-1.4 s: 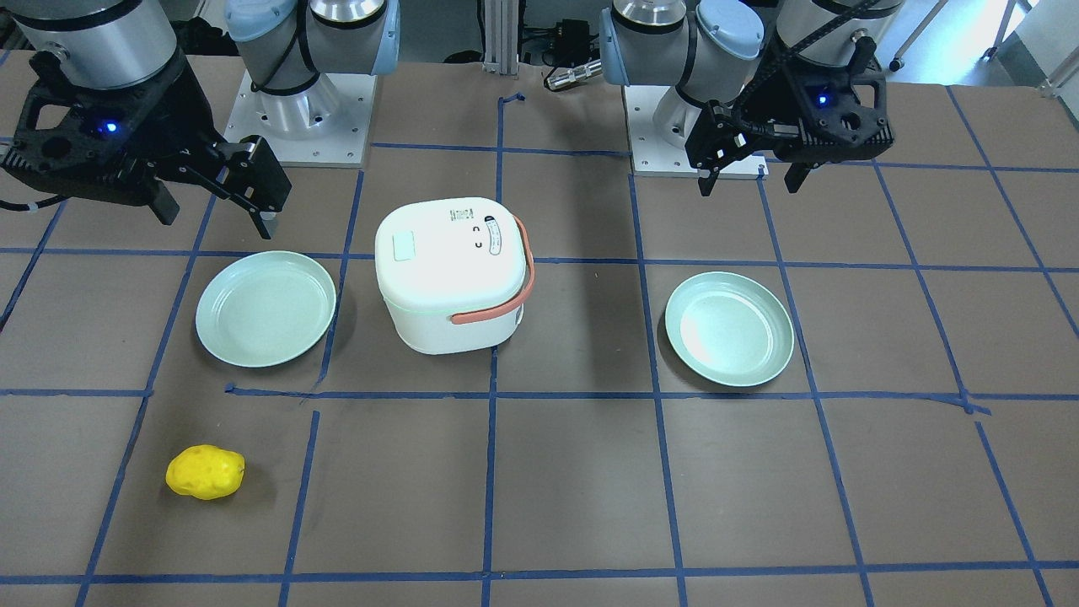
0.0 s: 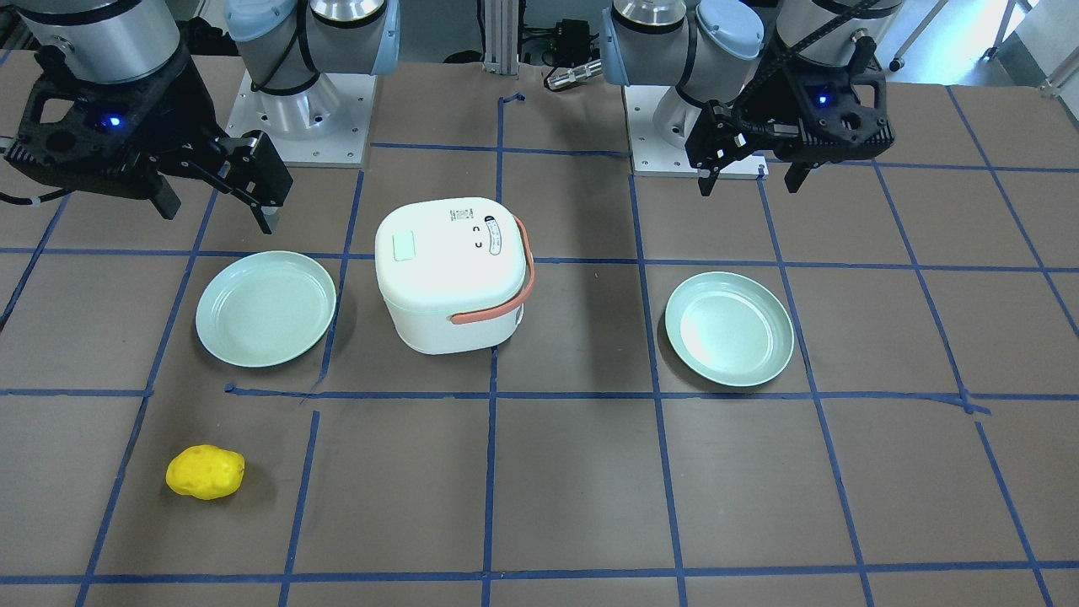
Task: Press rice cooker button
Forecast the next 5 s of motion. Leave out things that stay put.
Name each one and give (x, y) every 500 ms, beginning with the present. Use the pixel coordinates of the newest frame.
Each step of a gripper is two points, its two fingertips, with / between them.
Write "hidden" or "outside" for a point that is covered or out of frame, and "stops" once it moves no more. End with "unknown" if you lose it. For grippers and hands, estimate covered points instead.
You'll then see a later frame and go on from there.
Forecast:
robot's right gripper: (267, 227)/(177, 212) (268, 226)/(178, 211) (268, 226)/(178, 211) (269, 226)/(178, 211) (305, 223)/(232, 213) (365, 219)/(359, 219) (395, 237)/(395, 237) (400, 243)/(400, 243) (401, 244)/(401, 244) (407, 244)/(371, 243) (344, 238)/(260, 229)

